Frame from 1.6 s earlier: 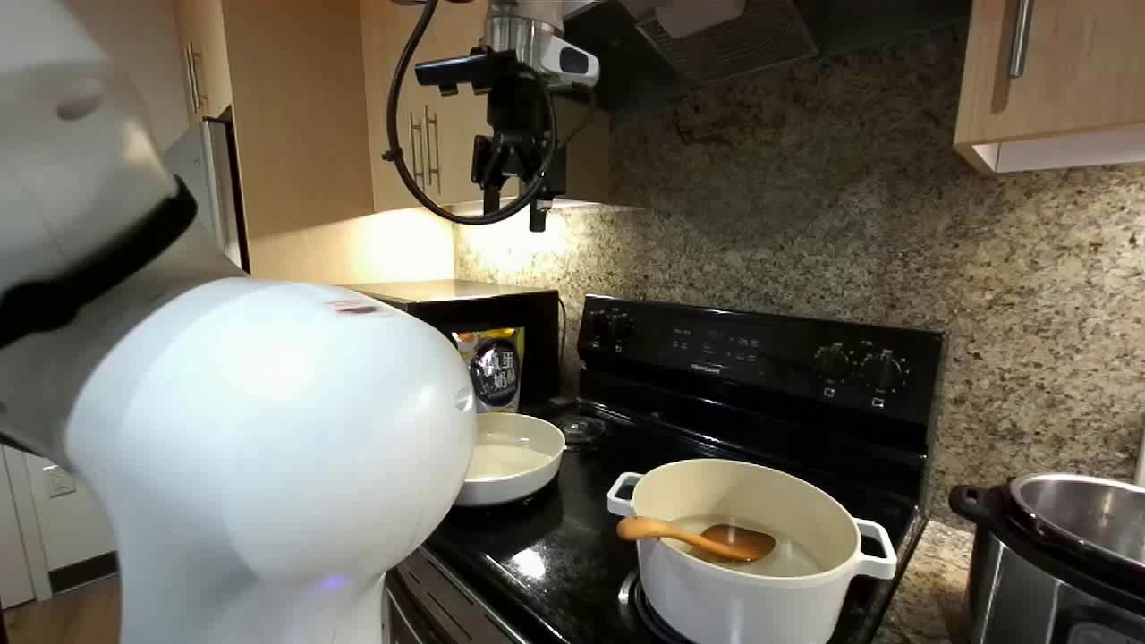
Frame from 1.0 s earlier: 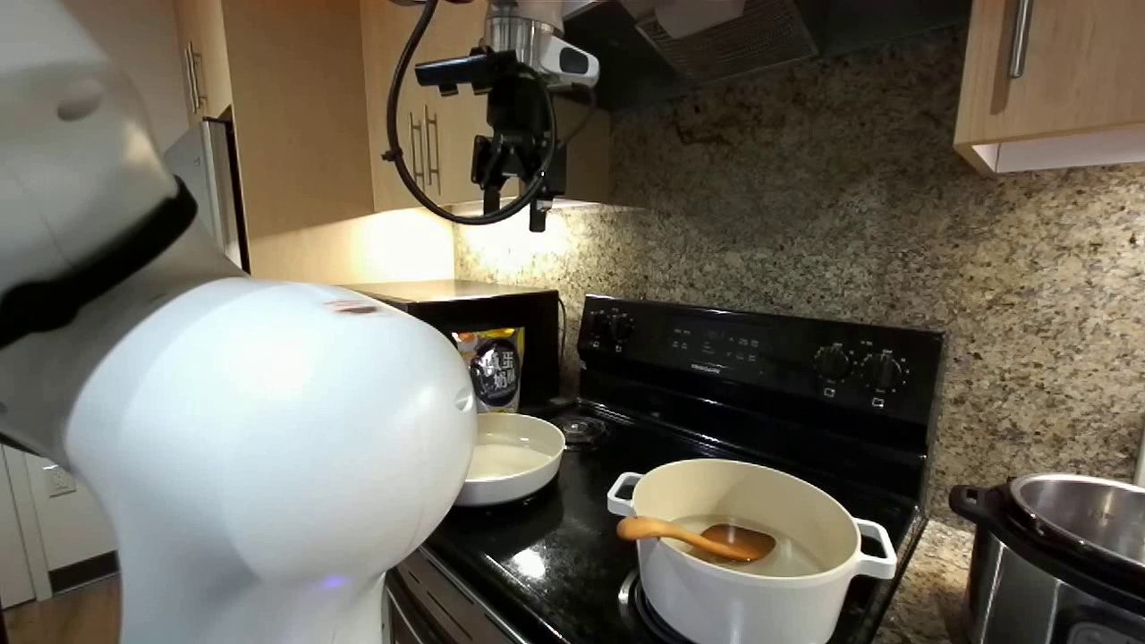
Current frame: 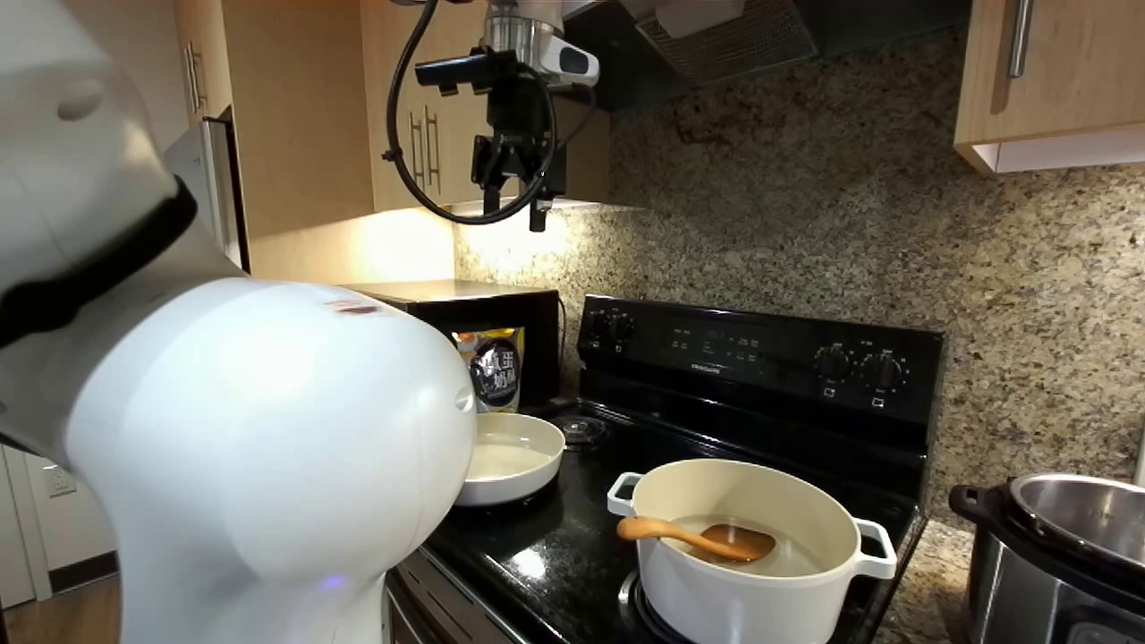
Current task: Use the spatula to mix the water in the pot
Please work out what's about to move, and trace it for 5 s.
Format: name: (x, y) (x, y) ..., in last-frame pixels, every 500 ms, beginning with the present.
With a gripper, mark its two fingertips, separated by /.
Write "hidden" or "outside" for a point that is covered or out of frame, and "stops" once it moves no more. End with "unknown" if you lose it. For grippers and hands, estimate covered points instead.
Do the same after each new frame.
gripper: (537, 231)/(495, 222) (537, 231)/(495, 222) (549, 233)/(507, 225) (609, 267)/(559, 262) (662, 293)/(609, 286) (667, 308)/(615, 299) (673, 380)/(621, 361) (688, 438)/(634, 412) (682, 458)/(626, 430) (678, 510)/(615, 471) (688, 540)/(627, 498)

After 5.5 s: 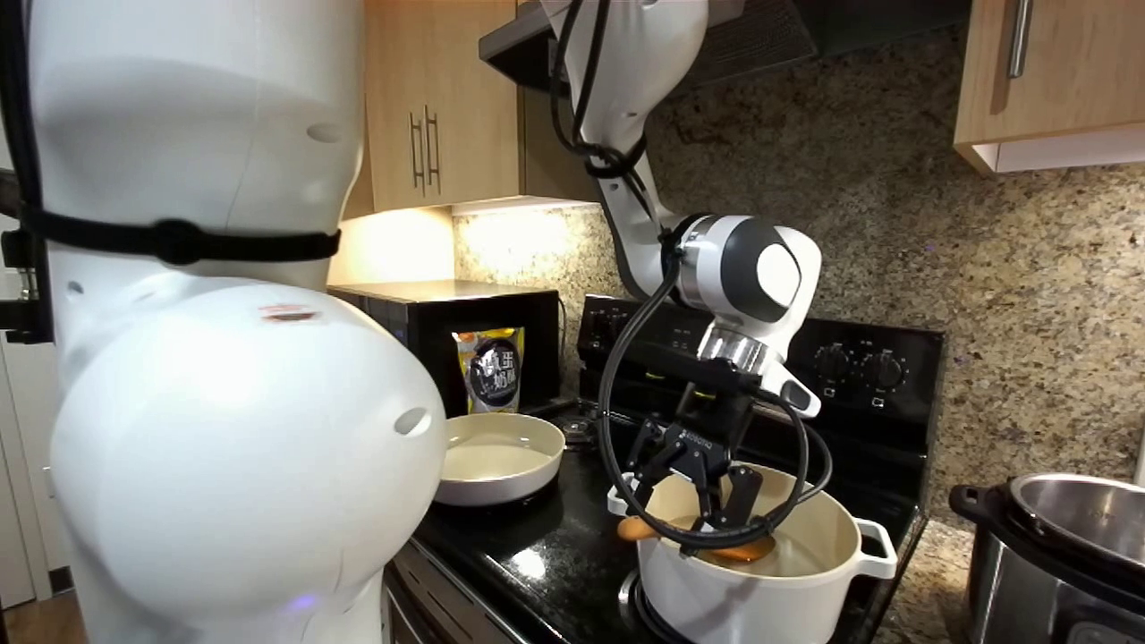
wooden spatula: (701, 540) (705, 542) (699, 538) (698, 528) (703, 537) (723, 542) (720, 542) (705, 540) (691, 537) (712, 542) (726, 538)
gripper: (687, 557)/(637, 521) (673, 540)/(653, 526) (665, 535)/(651, 524) (667, 514)/(652, 504) (687, 520)/(670, 509) (701, 531)/(684, 520) (682, 525)/(666, 516) (652, 515)/(635, 506) (672, 521)/(652, 511) (699, 528)/(680, 518) (702, 523)/(684, 515)

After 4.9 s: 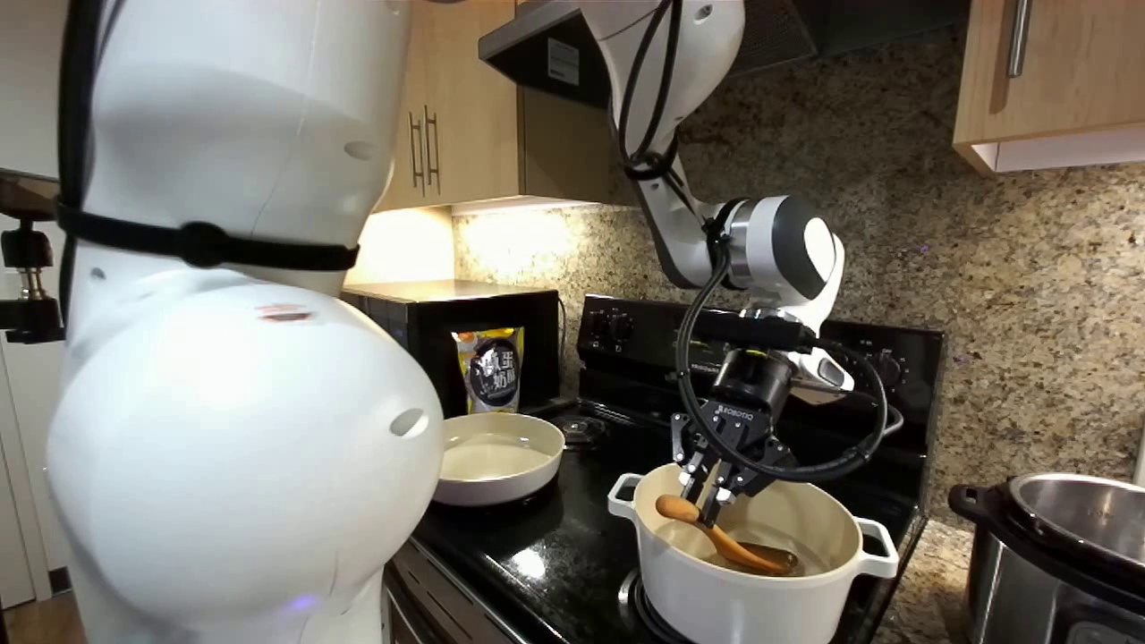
wooden spatula: (730, 540) (706, 525) (737, 530) (736, 534) (724, 527) (711, 520) stops
gripper: (705, 526)/(687, 517) (686, 507)/(668, 500) (726, 502)/(705, 497) (726, 507)/(704, 501) (676, 492)/(657, 489) (680, 482)/(659, 481) (689, 488)/(668, 483) (679, 492)/(663, 484) (690, 484)/(677, 477) (714, 477)/(699, 471) (687, 475)/(668, 470)

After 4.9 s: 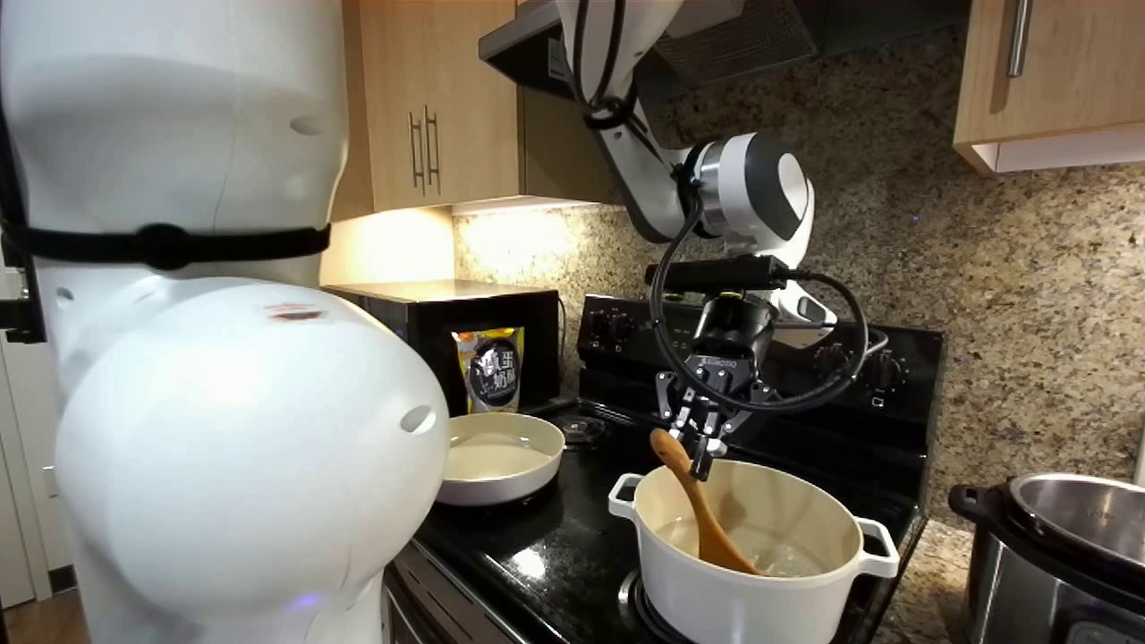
wooden spatula: (707, 517) (695, 514) (683, 512) (708, 521) (730, 531) (687, 517) (678, 514) (702, 523) (713, 524) (709, 522) (695, 520)
gripper: (699, 479)/(681, 473) (664, 469)/(645, 464) (673, 479)/(655, 474) (692, 494)/(674, 489) (715, 502)/(696, 496) (684, 481)/(664, 474) (670, 480)/(651, 474) (690, 498)/(671, 491) (719, 496)/(700, 488) (687, 485)/(667, 478) (667, 491)/(649, 484)

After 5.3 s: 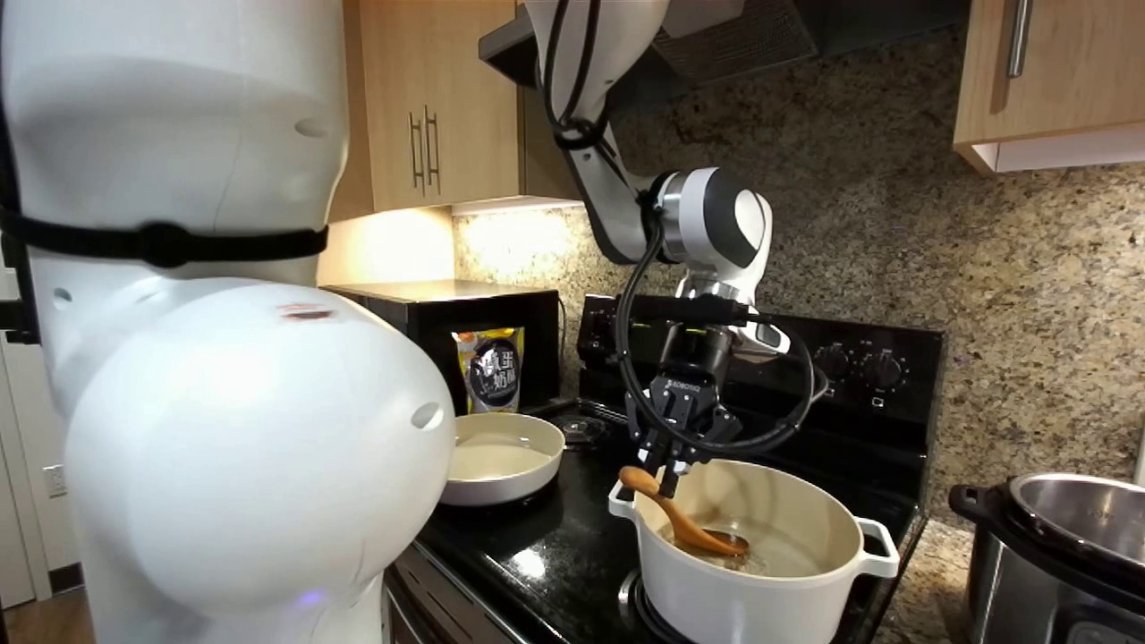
wooden spatula: (685, 519) (706, 527) (723, 534) (712, 531) (706, 529) (726, 536) (729, 537) (722, 526) (716, 515) (726, 512) (733, 517)
gripper: (666, 497)/(649, 491) (684, 499)/(668, 493) (694, 516)/(678, 509) (666, 521)/(649, 515) (677, 513)/(662, 507) (702, 522)/(686, 516) (710, 509)/(690, 503) (680, 482)/(660, 477) (697, 481)/(678, 477) (710, 482)/(693, 478) (728, 475)/(709, 471)

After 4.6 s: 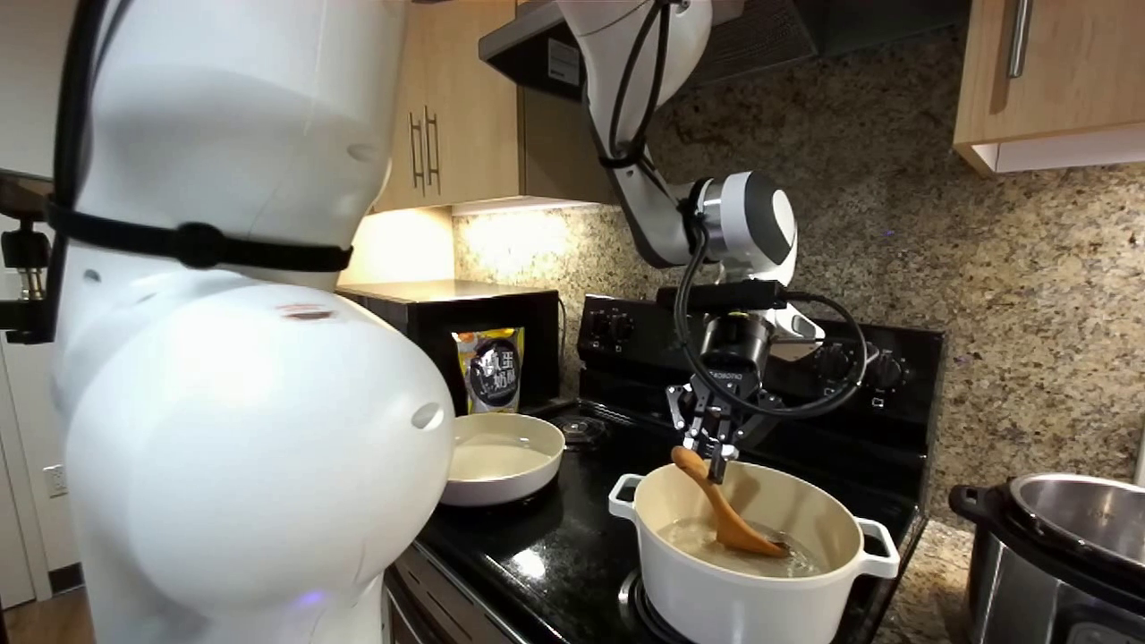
wooden spatula: (730, 512) (733, 518) (696, 514) (681, 512) (705, 518) (698, 521) (693, 517) (707, 520) (728, 530) (725, 531) (710, 528)
gripper: (715, 481)/(697, 477) (723, 473)/(703, 469) (679, 474)/(659, 469) (666, 481)/(648, 476) (699, 492)/(682, 486) (701, 494)/(683, 487) (669, 480)/(650, 473) (691, 502)/(674, 495) (706, 511)/(689, 504) (705, 510)/(688, 503) (677, 506)/(661, 501)

